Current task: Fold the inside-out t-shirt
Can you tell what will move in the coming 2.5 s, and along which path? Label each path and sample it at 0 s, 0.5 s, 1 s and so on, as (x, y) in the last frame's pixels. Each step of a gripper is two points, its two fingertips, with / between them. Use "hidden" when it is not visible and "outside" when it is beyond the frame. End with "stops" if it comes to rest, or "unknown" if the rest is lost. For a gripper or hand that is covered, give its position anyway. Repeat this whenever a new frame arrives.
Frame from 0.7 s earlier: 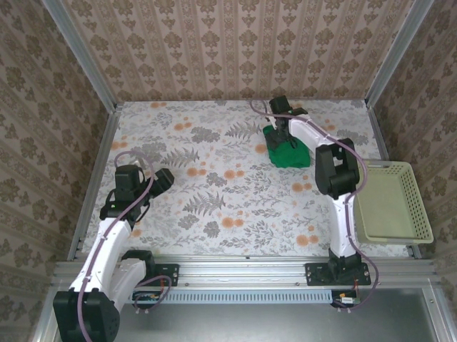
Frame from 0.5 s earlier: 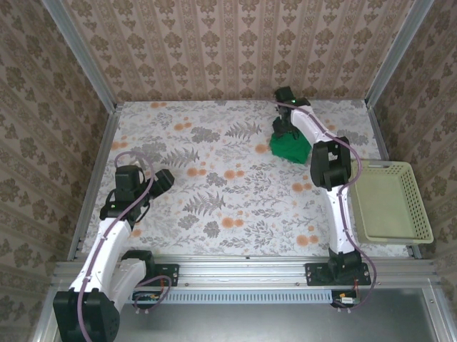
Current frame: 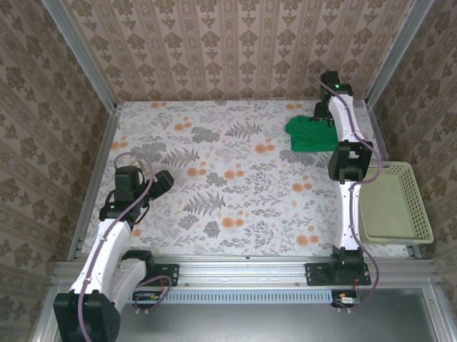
green t-shirt: (313, 134) (313, 134) (322, 128) (326, 126) stops
robot's left gripper: (150, 188)/(168, 177) (151, 190)/(170, 177) (148, 186)/(168, 173) (131, 176)/(155, 166) (131, 169)/(156, 166) (136, 167)/(161, 166)
robot's right gripper: (322, 119)/(340, 120) (289, 132)/(309, 130) (308, 137)/(327, 135) (299, 140)/(323, 140) (300, 167)/(325, 166) (304, 157)/(328, 157)

